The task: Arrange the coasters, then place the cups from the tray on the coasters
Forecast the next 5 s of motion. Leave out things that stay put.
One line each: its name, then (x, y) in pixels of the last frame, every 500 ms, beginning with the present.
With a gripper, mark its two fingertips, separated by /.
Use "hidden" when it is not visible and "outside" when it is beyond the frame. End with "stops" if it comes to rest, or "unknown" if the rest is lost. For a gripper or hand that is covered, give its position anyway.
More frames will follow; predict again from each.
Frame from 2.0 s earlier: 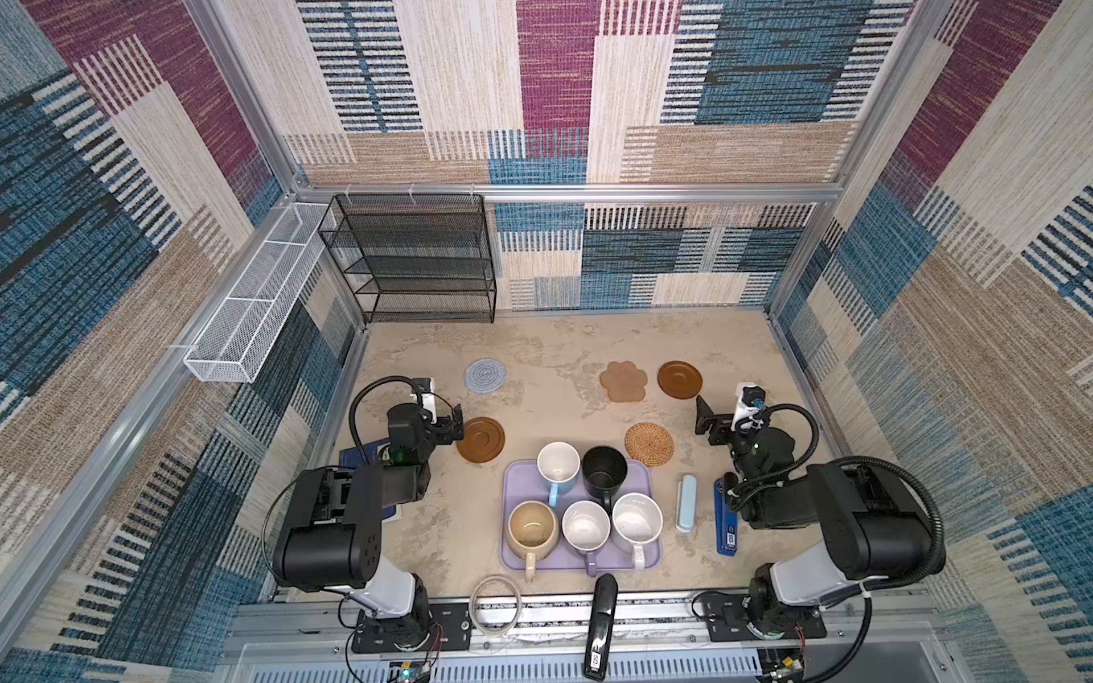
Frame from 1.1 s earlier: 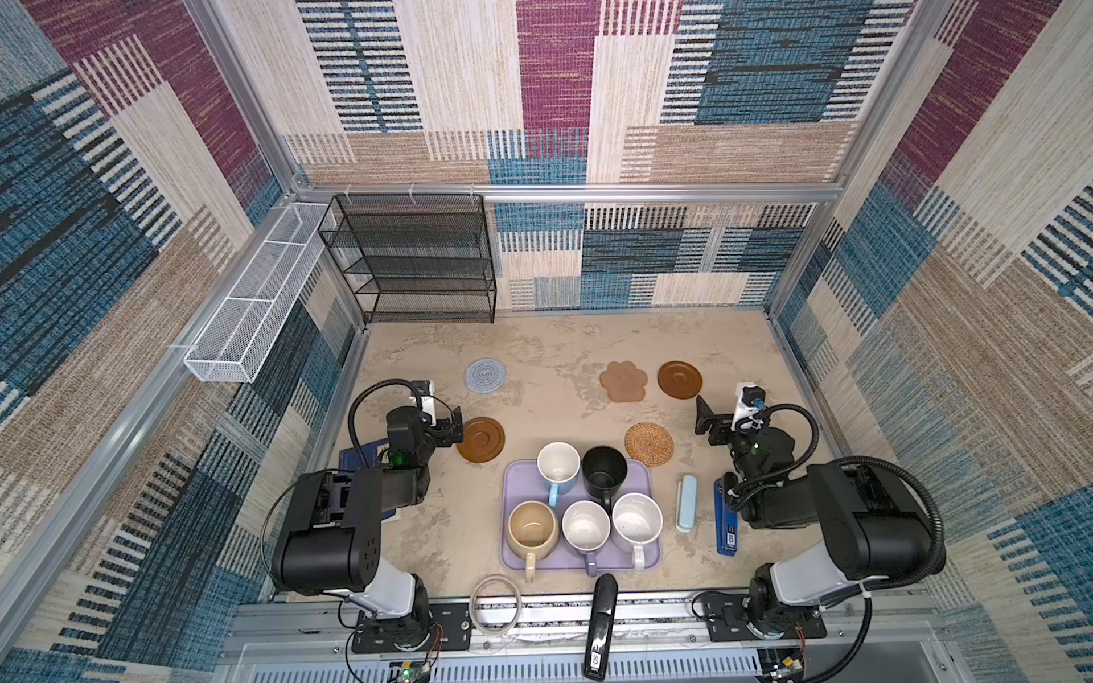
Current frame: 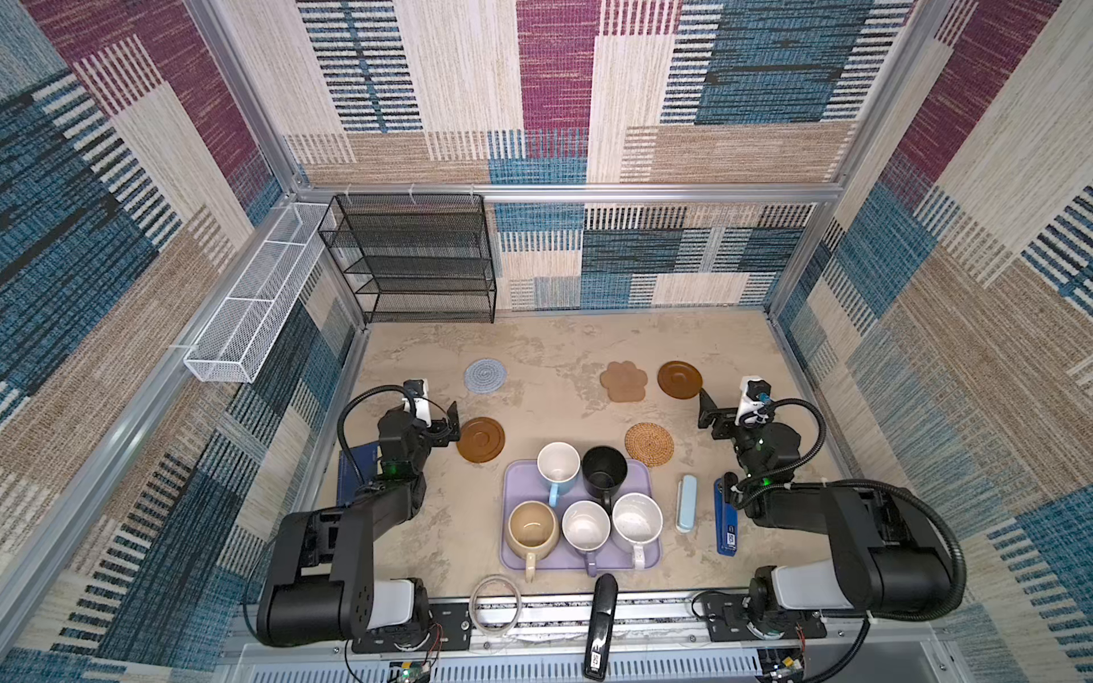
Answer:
brown wooden coaster: (480, 439) (480, 439) (480, 439) (480, 439) (480, 439) (480, 439) (480, 439) (480, 439) (480, 439) (480, 441) (502, 437)
robot's left gripper: (412, 404)/(455, 405) (406, 392)/(446, 378) (443, 401)/(478, 386) (456, 422)/(491, 414) (458, 385)/(488, 379) (459, 389)/(479, 385) (455, 402)/(475, 397) (449, 395)/(479, 386) (475, 425)/(507, 417) (482, 443)/(507, 439) (511, 436)/(530, 433)
robot's right gripper: (702, 390)/(746, 388) (731, 356)/(774, 364) (679, 362)/(715, 364) (644, 376)/(677, 375) (639, 382)/(670, 381) (606, 390)/(635, 379) (565, 403)/(591, 387) (556, 399)/(585, 383) (562, 398)/(593, 385) stops

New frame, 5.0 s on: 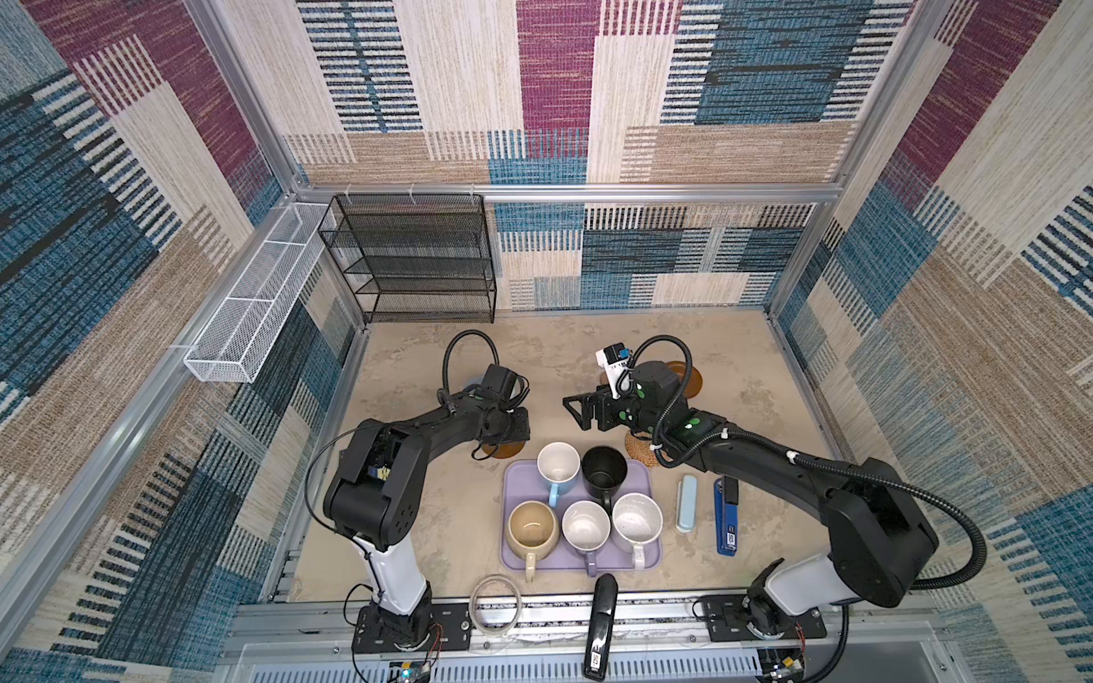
brown wooden coaster: (502, 437) (523, 412) (528, 400) stops
paw-shaped cork coaster: (623, 381) (623, 381) (623, 381) (623, 381) (623, 381) (623, 381) (621, 381) (613, 383) (594, 388) stops
robot's left gripper: (511, 436)/(530, 433) (530, 409)/(548, 406) (535, 396)/(554, 393) (534, 392)/(557, 387) (517, 390)/(554, 382) (547, 391)/(578, 384) (550, 386)/(581, 380) (545, 391)/(576, 385) (539, 399)/(570, 392) (536, 398)/(567, 391) (545, 386)/(578, 379)
robot's right gripper: (564, 402)/(596, 390) (573, 401)/(607, 391) (594, 396)/(628, 392) (597, 396)/(630, 392) (602, 381)/(638, 381) (613, 390)/(648, 387) (607, 396)/(643, 389) (599, 398)/(632, 391) (577, 403)/(613, 398) (572, 404)/(609, 401) (583, 395)/(622, 394)

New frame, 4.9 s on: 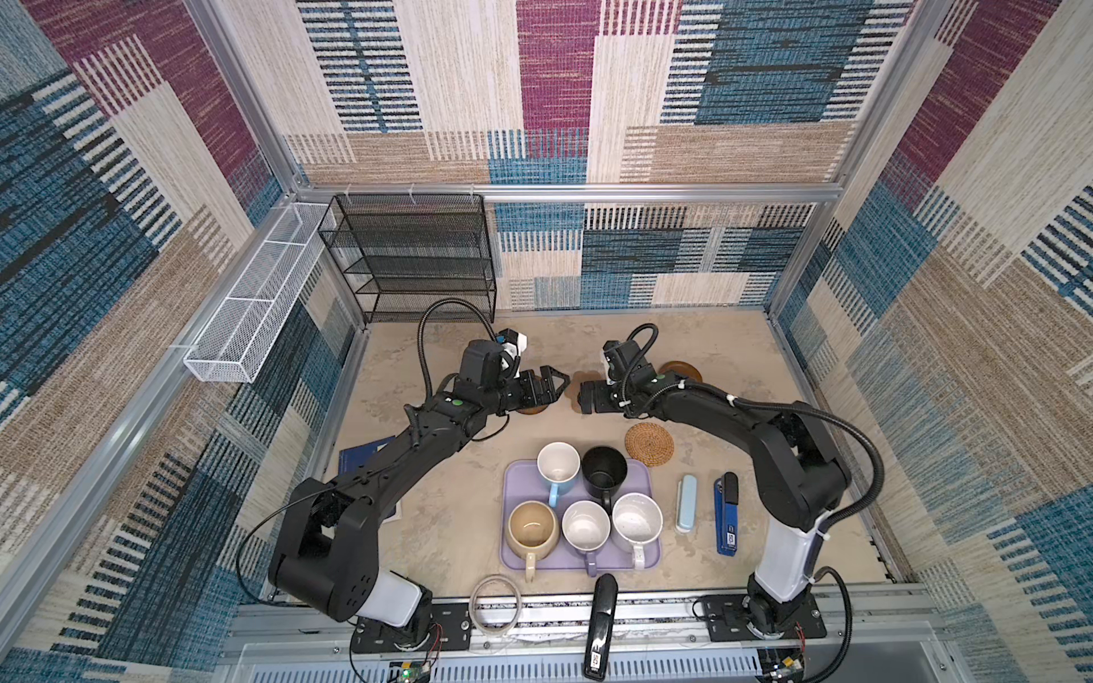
woven rattan coaster: (649, 444) (649, 444) (649, 444) (643, 430) (636, 405) (639, 393) stops
robot's left gripper: (537, 388)/(570, 380) (570, 393)/(604, 391) (588, 404)/(627, 404) (589, 392)/(629, 391) (581, 388)/(620, 385) (582, 388)/(620, 384) (584, 388)/(623, 385) (597, 364)/(636, 360) (618, 370)/(654, 365) (631, 376)/(668, 373) (633, 389)/(670, 387)
robot's right gripper: (579, 399)/(617, 397) (624, 424)/(658, 425) (637, 442)/(657, 444) (638, 437)/(650, 438) (630, 407)/(641, 409) (634, 392)/(646, 394) (631, 390)/(642, 391) (639, 358)/(656, 361) (665, 367)/(686, 373) (665, 377)/(681, 380) (670, 384)/(684, 387)

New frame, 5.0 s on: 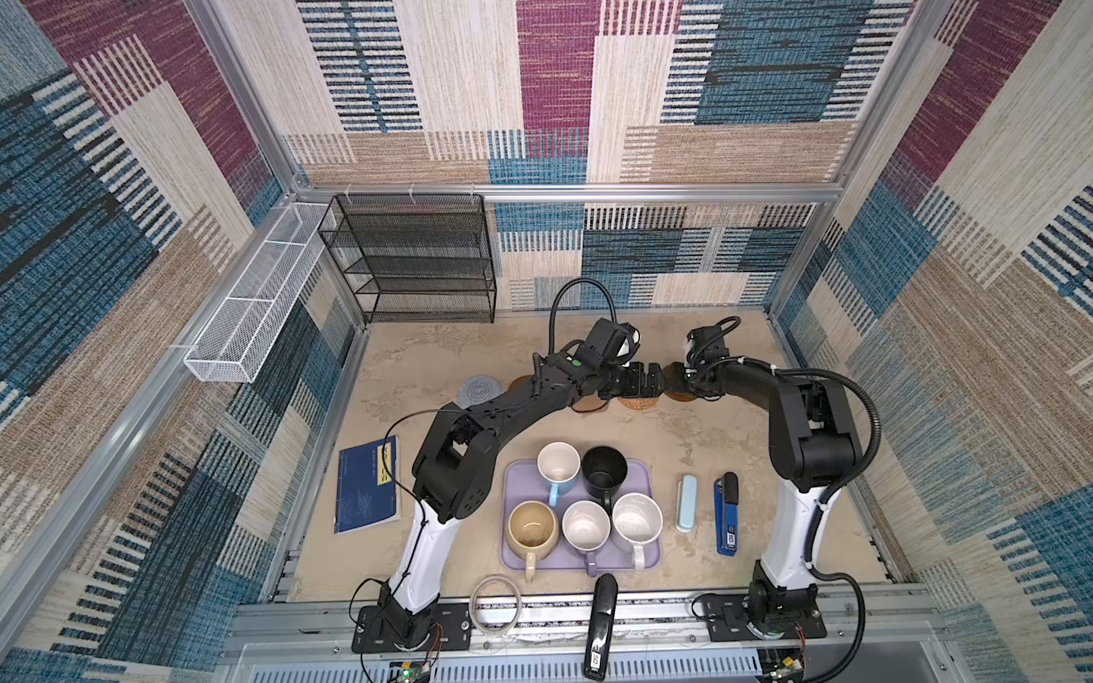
robot's left gripper: (633, 388)/(670, 386) (632, 389)/(669, 388) (625, 384)/(663, 383) (597, 381)/(637, 381) (538, 418)/(579, 416) (527, 466)/(561, 465) (540, 487)/(563, 490) (540, 490)/(557, 493) (549, 493)/(556, 495) (542, 484)/(549, 485) (498, 419)/(505, 419)
robot's right gripper: (669, 383)/(683, 386) (675, 390)/(690, 393) (671, 375)/(692, 380) (656, 362)/(694, 367) (649, 383)/(679, 384) (614, 418)/(637, 408) (609, 421)/(633, 407) (610, 420)/(634, 406) (609, 420)/(634, 406) (608, 420)/(633, 406) (563, 406)/(585, 391)

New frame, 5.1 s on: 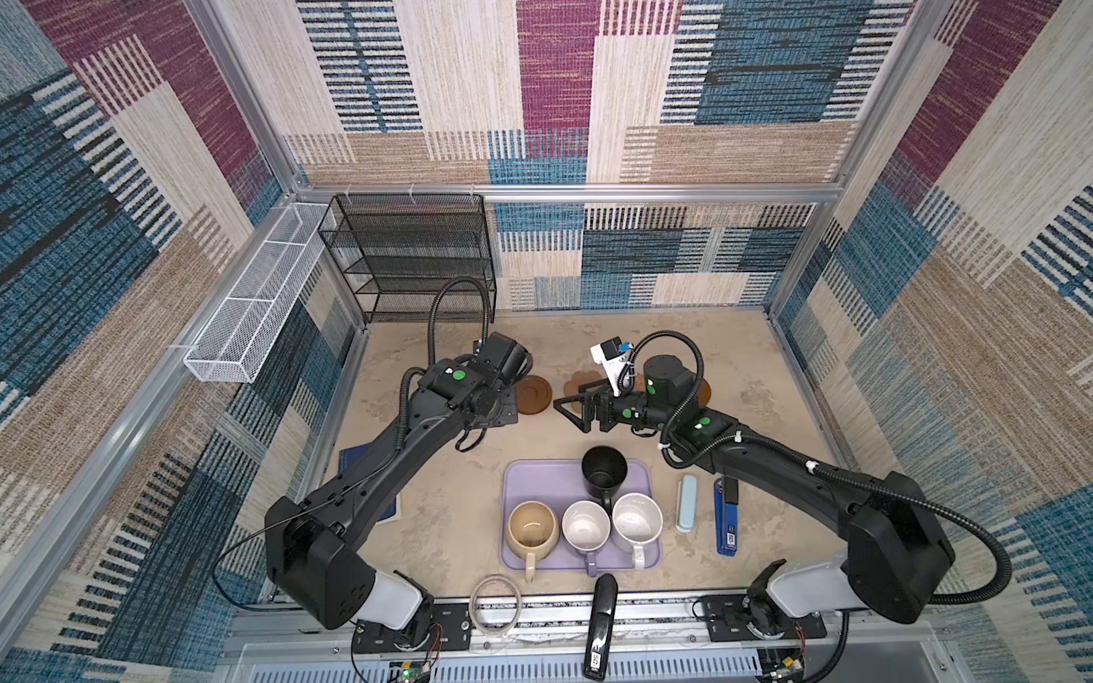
robot's left gripper: (489, 412)/(495, 411) (475, 397)/(481, 396) (475, 393)/(481, 392) (472, 400)/(481, 398) (455, 396)/(489, 389) (474, 405)/(518, 397) (537, 452)/(576, 450) (541, 468)/(578, 462) (545, 467)/(580, 460) (546, 464)/(582, 457) (540, 459)/(577, 452)
robot's right gripper: (555, 403)/(579, 389) (524, 383)/(549, 376) (518, 387)/(543, 381) (520, 388)/(546, 382) (530, 387)/(559, 380) (574, 415)/(608, 407) (610, 477)/(633, 470) (602, 498)/(618, 491) (600, 495)/(615, 489) (599, 488)/(613, 482) (598, 477)/(604, 475)

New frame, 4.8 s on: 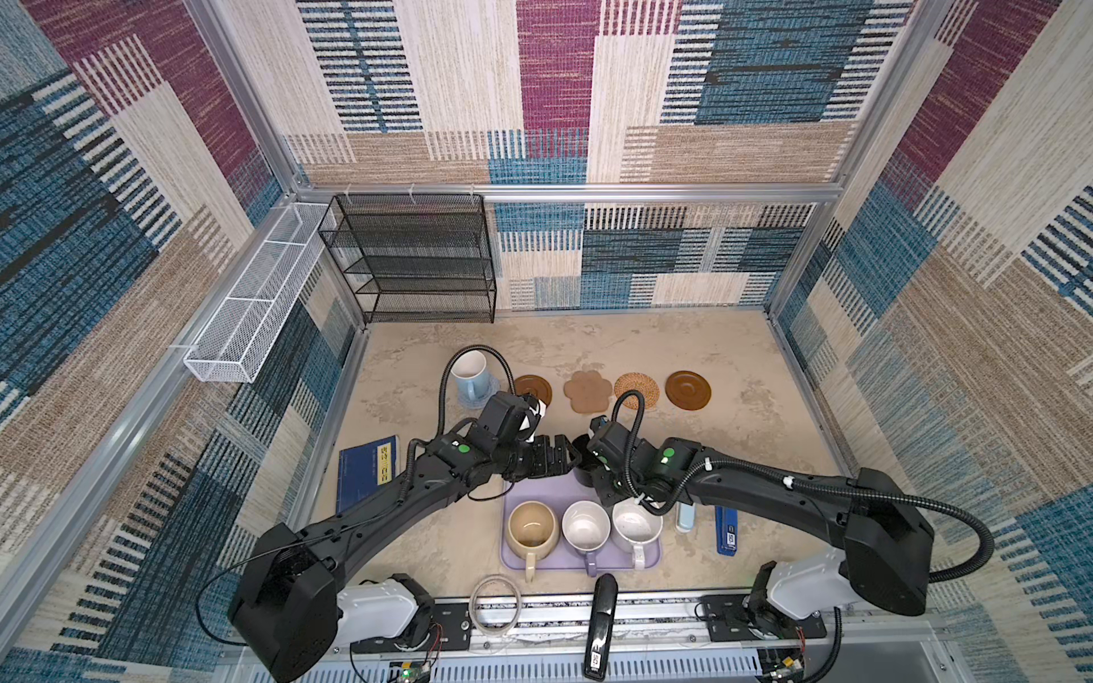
black mug: (593, 461) (587, 449) (572, 400) (543, 377) (534, 373) stops
robot's left gripper: (545, 465)/(581, 459) (533, 449)/(570, 442) (515, 427)/(548, 412) (490, 419)/(522, 398) (481, 430)/(513, 408) (486, 433)/(517, 410) (487, 436)/(518, 413) (480, 438)/(512, 416) (485, 447)/(522, 431) (494, 488)/(537, 487) (508, 546)/(544, 553)
robot's right gripper: (598, 483)/(609, 479) (596, 473)/(602, 470) (577, 422)/(584, 420) (547, 390)/(554, 389) (537, 388)/(544, 386) (534, 392)/(541, 391) (526, 397)/(544, 393) (517, 402)/(535, 398) (529, 403)/(560, 396) (557, 416)/(592, 403) (571, 443)/(599, 422)

